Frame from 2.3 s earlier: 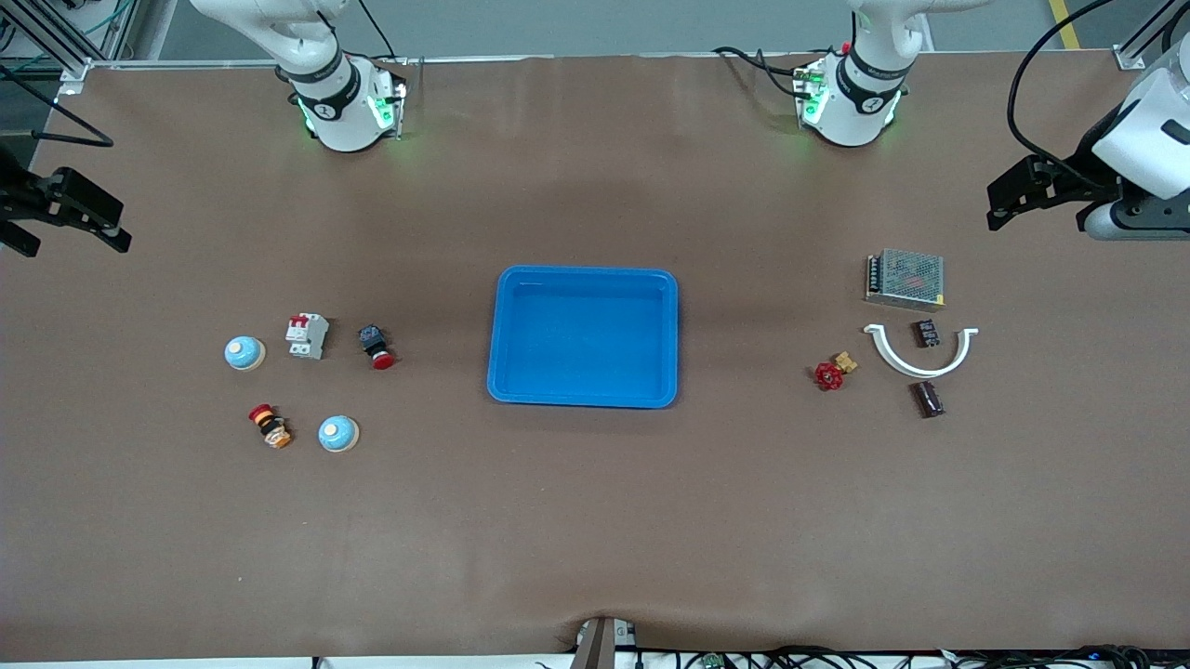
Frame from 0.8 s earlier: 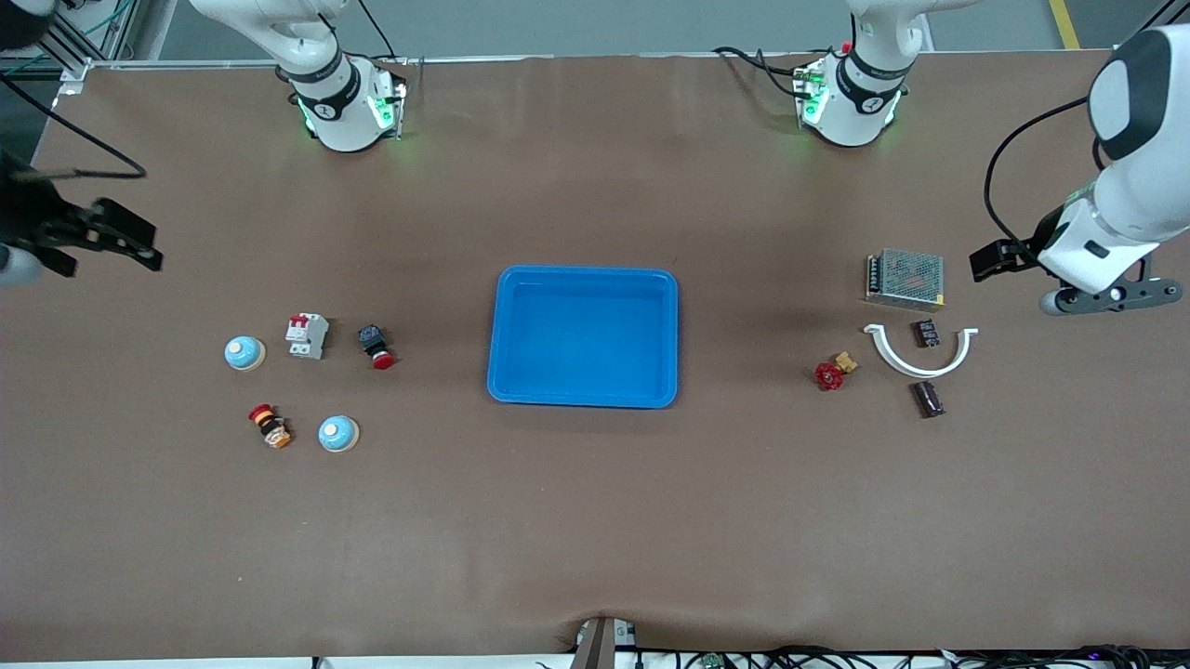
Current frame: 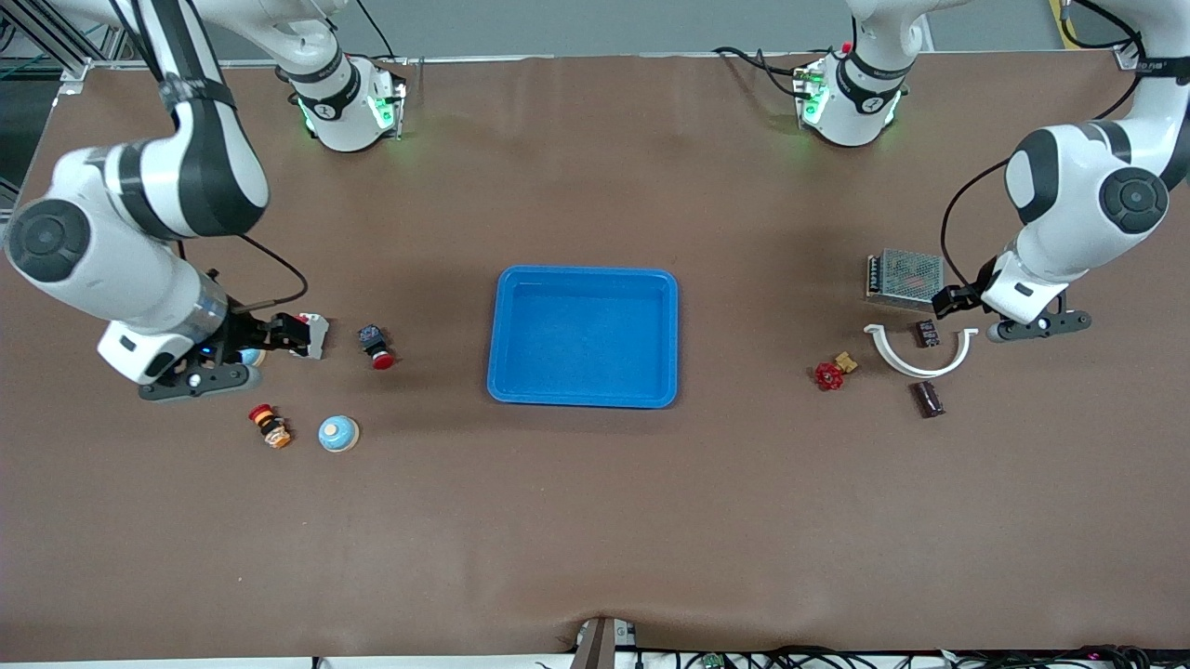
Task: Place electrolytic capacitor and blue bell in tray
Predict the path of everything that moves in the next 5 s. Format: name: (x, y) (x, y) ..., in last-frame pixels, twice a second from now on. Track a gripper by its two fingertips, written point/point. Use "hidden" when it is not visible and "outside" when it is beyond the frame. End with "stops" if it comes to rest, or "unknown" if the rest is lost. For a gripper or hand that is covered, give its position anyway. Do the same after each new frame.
black electrolytic capacitor: (926, 333) (926, 333) (926, 333) (929, 334) (933, 336) (881, 333) (816, 329) (713, 328) (661, 326) (643, 326) (645, 322)
robot's left gripper: (941, 314)/(985, 308) (931, 337)/(968, 330) (916, 344)/(948, 338) (918, 342)/(935, 339) (927, 348)/(944, 345) (895, 346)/(912, 342) (810, 341)/(827, 334) (706, 337)/(720, 326) (655, 330)/(665, 317) (646, 327)/(654, 312) (641, 341)/(658, 309)
robot's right gripper: (241, 360)/(302, 350) (291, 380)/(346, 366) (298, 403)/(347, 377) (306, 428)/(348, 392) (315, 435)/(352, 397) (321, 446)/(356, 406) (320, 454)/(353, 413) (315, 459)/(346, 417) (316, 458)/(346, 416) (324, 453)/(344, 425) (329, 449)/(351, 421)

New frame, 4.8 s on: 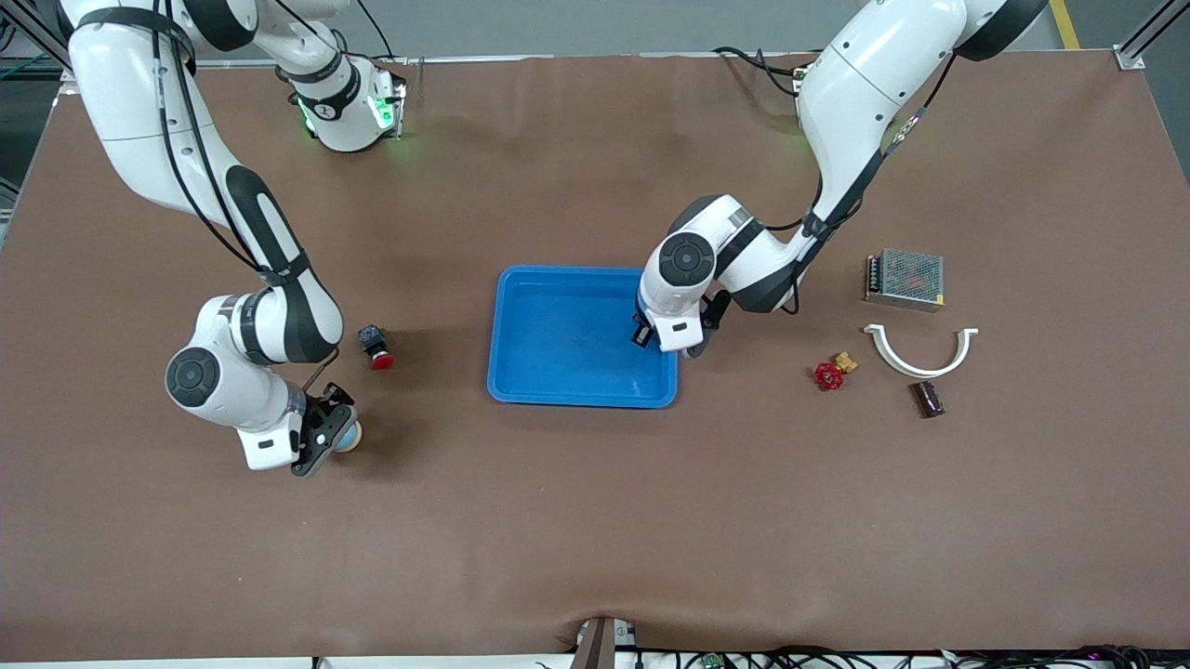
blue bell: (344, 435) (362, 423) (420, 392) hidden hidden (537, 318) (541, 317) stops
dark brown electrolytic capacitor: (928, 398) (928, 398) (928, 398) hidden (928, 398) (928, 398) (924, 399) (917, 401) (904, 403) (863, 399) (799, 393)
robot's left gripper: (643, 334)/(655, 312) (653, 357)/(675, 315) (720, 391)/(750, 349) (823, 414)/(864, 379) (897, 419)/(945, 393) (912, 411)/(958, 393) (925, 403)/(950, 395) (925, 404)/(943, 398) (906, 414)/(924, 408) (868, 406)/(885, 399) (804, 396)/(820, 386)
robot's right gripper: (328, 448)/(349, 420) (343, 437)/(370, 411) (400, 396)/(435, 377) (461, 356)/(498, 347) (494, 332)/(529, 326) (515, 318)/(548, 313) (524, 315)/(556, 310) (534, 314)/(565, 309) (529, 314)/(569, 307) (520, 310)/(568, 302) (408, 294)/(466, 282)

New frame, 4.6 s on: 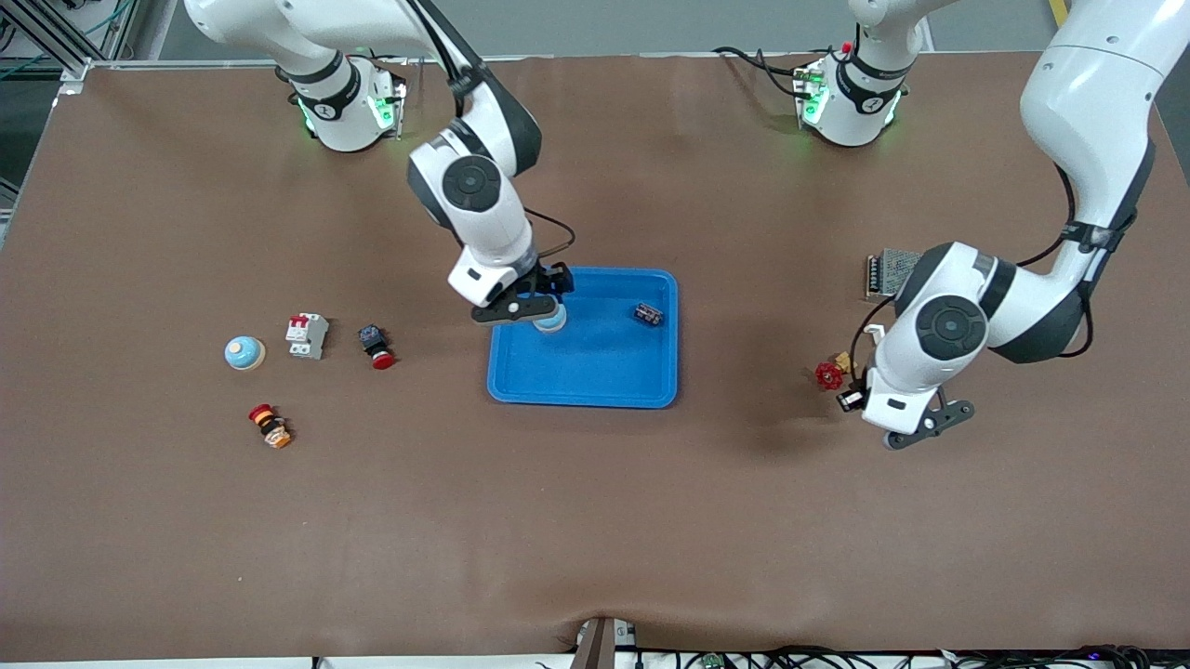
dark brown electrolytic capacitor: (853, 398) (782, 392) (711, 383) (655, 370) (637, 366) hidden (643, 357) stops
robot's left gripper: (858, 404)/(875, 396) (790, 395)/(806, 384) (715, 385)/(728, 372) (658, 367)/(667, 352) (640, 360)/(648, 345) (637, 375)/(652, 344) (672, 404)/(702, 361) (777, 405)/(824, 367) (913, 379)/(979, 354) (972, 330)/(1049, 317) (980, 258)/(1063, 252)
robot's right gripper: (507, 305)/(557, 298) (382, 295)/(441, 281) (285, 315)/(341, 287) (237, 323)/(287, 291) (222, 350)/(263, 312) (205, 364)/(237, 321) (204, 374)/(232, 331) (220, 370)/(247, 328) (227, 370)/(253, 330) (234, 368)/(254, 338) (237, 368)/(255, 341)

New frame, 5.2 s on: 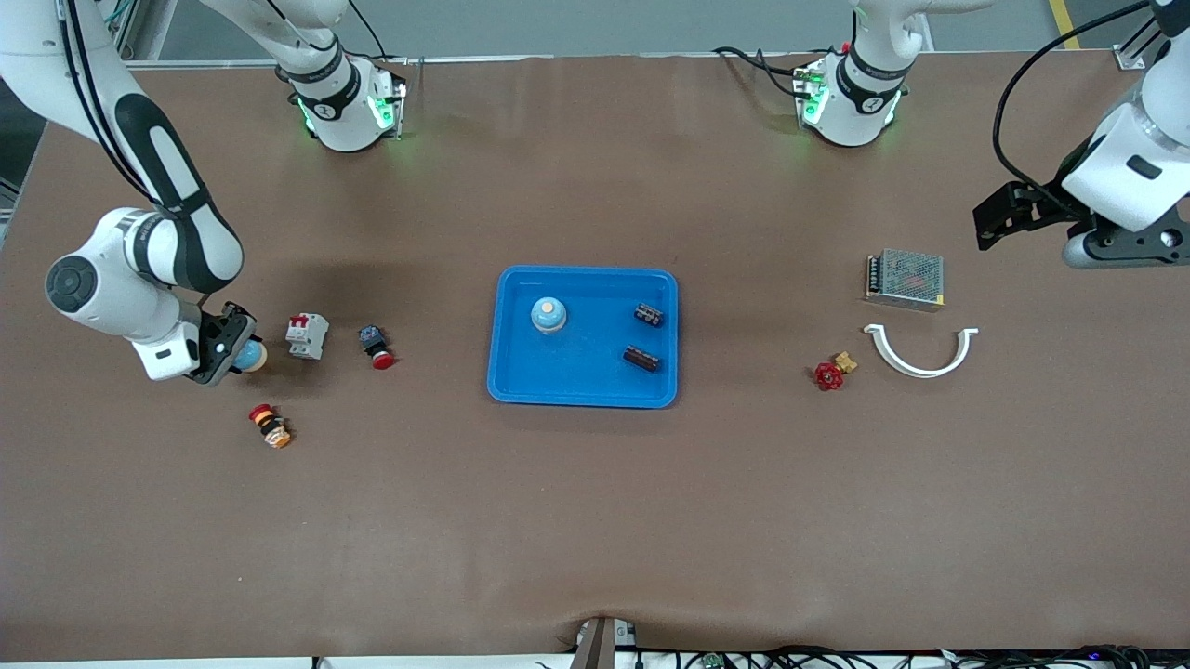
blue bell: (247, 355) (264, 344) hidden hidden (520, 361) (536, 362) stops
robot's left gripper: (984, 244)/(1067, 240) (1008, 227)/(1091, 227) (1000, 230)/(1082, 231) (999, 232)/(1081, 233) (995, 237)/(1075, 238) (1006, 239)/(1087, 239) (1032, 241)/(1113, 237) (1038, 243)/(1118, 238) (1034, 243)/(1113, 238) (1029, 242)/(1109, 238) (1022, 242)/(1102, 239)
robot's right gripper: (236, 369)/(254, 340) (246, 359)/(271, 328) (379, 335)/(415, 316) (463, 344)/(499, 334) (500, 361)/(534, 353) (520, 363)/(553, 356) (523, 364)/(555, 357) (517, 365)/(561, 356) (508, 352)/(558, 341) (448, 270)/(509, 260) (331, 241)/(399, 231)

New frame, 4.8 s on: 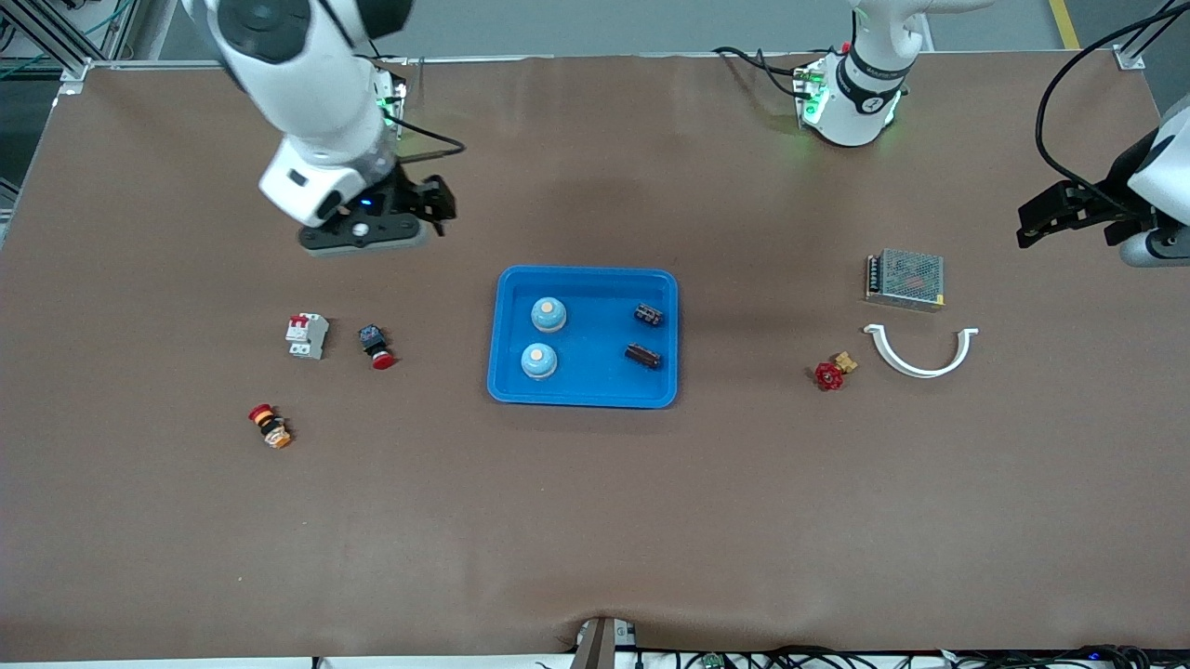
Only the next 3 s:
robot's right gripper: (372, 238)/(439, 230) (230, 275)/(300, 261) (123, 283)/(196, 277) (64, 267)/(141, 263) (39, 262)/(118, 260) stops

